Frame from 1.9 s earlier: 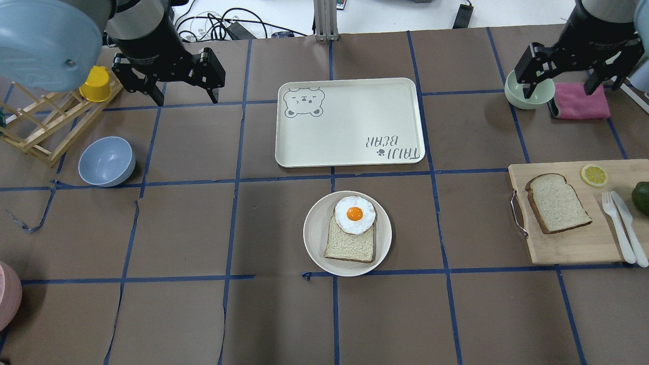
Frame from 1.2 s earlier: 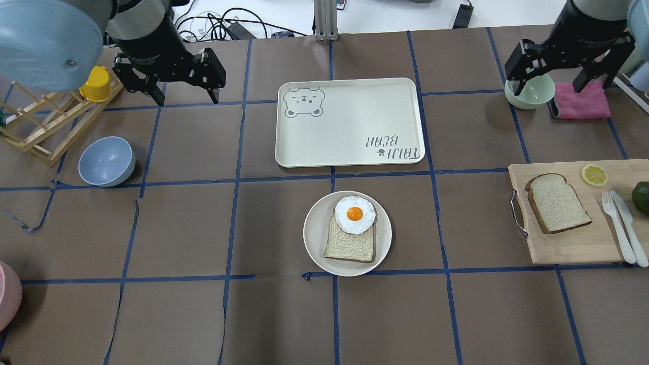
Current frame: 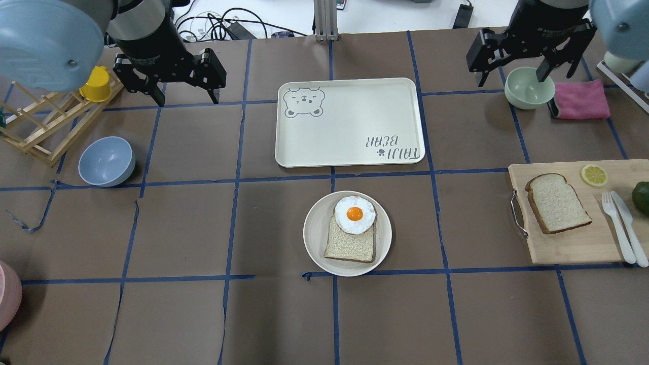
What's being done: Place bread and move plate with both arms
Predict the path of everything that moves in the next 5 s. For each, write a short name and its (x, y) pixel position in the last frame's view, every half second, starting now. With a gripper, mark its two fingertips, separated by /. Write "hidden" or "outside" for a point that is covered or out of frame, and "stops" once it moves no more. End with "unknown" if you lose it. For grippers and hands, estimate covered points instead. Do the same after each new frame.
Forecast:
robot's right gripper: (482, 81)/(537, 77) (481, 82)/(536, 77) (481, 82)/(537, 78) (487, 100)/(543, 95) (507, 142)/(557, 142) (517, 188)/(559, 188) (527, 200)/(568, 199) (528, 200)/(567, 198) (534, 203)/(554, 202) (544, 198)/(547, 198) (549, 189)/(550, 189)

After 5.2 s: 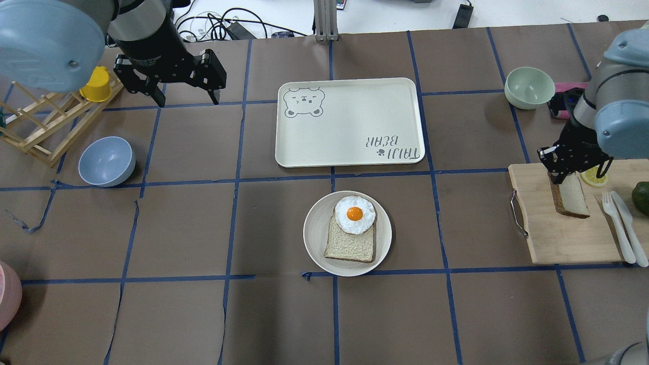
bread slice with dark crust: (569, 192) (554, 162) (479, 158) (425, 177) (379, 202) (357, 220) (353, 232) stops
robot's left gripper: (166, 103)/(215, 100) (166, 103)/(215, 100) (166, 103)/(215, 100) (166, 103)/(215, 100) (166, 103)/(215, 100) (166, 103)/(215, 100) (165, 103)/(215, 100) (165, 103)/(215, 100) (165, 103)/(215, 100) (167, 105)/(217, 102) (204, 138)/(251, 133)
robot's right gripper: (556, 179)/(557, 179) (546, 147)/(548, 147) (466, 142)/(467, 142) (386, 169)/(387, 169) (349, 196)/(350, 196) (342, 211)/(343, 212) (339, 223)/(340, 223) (335, 220)/(336, 221) (328, 191)/(361, 199) (405, 131)/(450, 137) (490, 114)/(543, 117)

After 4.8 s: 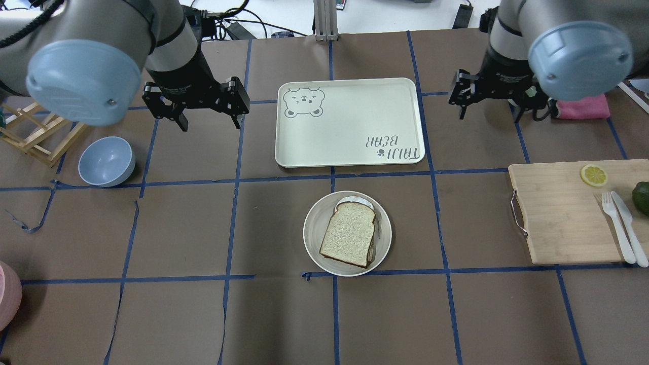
bread slice with dark crust: (349, 234) (349, 234) (349, 234) (349, 234) (349, 234) (349, 234) (349, 234) (349, 234) (354, 229) (356, 223) (358, 221)
round cream plate: (347, 233) (347, 233) (347, 233) (347, 233) (347, 233) (347, 233) (347, 233) (348, 233) (353, 229) (354, 223) (356, 220)
pale bread slice: (351, 235) (351, 235) (351, 235) (351, 235) (351, 235) (351, 235) (351, 235) (351, 235) (356, 231) (358, 225) (360, 222)
fried egg: (355, 215) (355, 215) (355, 215) (355, 215) (355, 215) (355, 215) (355, 215) (356, 215) (360, 210) (361, 204) (363, 201)
robot's left gripper: (186, 126)/(235, 123) (241, 166)/(284, 161) (265, 205)/(305, 202) (283, 220)/(318, 217) (285, 219)/(317, 217) (287, 224)/(317, 221) (289, 234)/(314, 232) (306, 234)/(309, 234) (310, 230)/(312, 230) (312, 221)/(313, 221) (313, 219)/(315, 218)
robot's right gripper: (463, 115)/(512, 119) (523, 138)/(586, 140) (539, 160)/(610, 166) (539, 139)/(612, 146) (551, 137)/(628, 142) (506, 139)/(573, 148) (472, 113)/(530, 118) (448, 120)/(502, 119) stops

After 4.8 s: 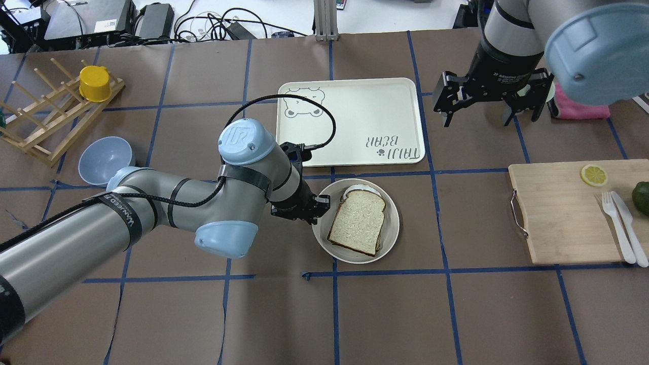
bread slice with dark crust: (358, 222) (357, 217) (354, 155) (357, 119) (341, 108) (335, 106) (337, 108) (341, 108) (344, 108) stops
round cream plate: (356, 221) (355, 216) (352, 155) (354, 120) (338, 109) (333, 108) (336, 110) (338, 109) (341, 108) stops
pale bread slice: (360, 223) (359, 218) (356, 157) (359, 121) (343, 110) (337, 109) (339, 111) (342, 110) (345, 110) stops
robot's left gripper: (313, 220)/(315, 220) (309, 205)/(311, 205) (307, 163)/(309, 163) (312, 127)/(313, 127) (302, 115)/(304, 114) (291, 119)/(293, 118) (302, 122)/(303, 121) (305, 116)/(306, 116) (305, 115)/(306, 114) (302, 118)/(310, 114) (281, 108)/(312, 93)

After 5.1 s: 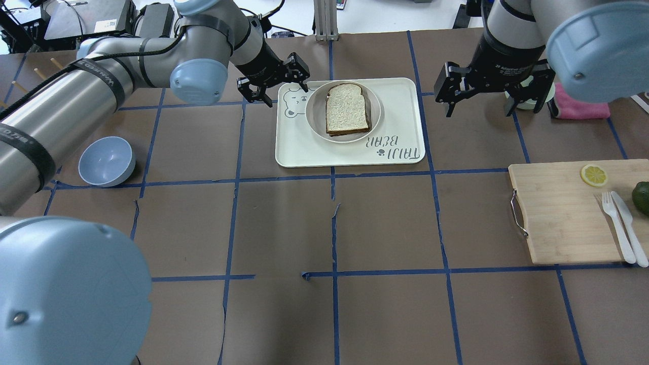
robot's left gripper: (274, 104)/(306, 89) (217, 95)/(259, 90) (169, 112)/(219, 109) (155, 115)/(207, 113) stops

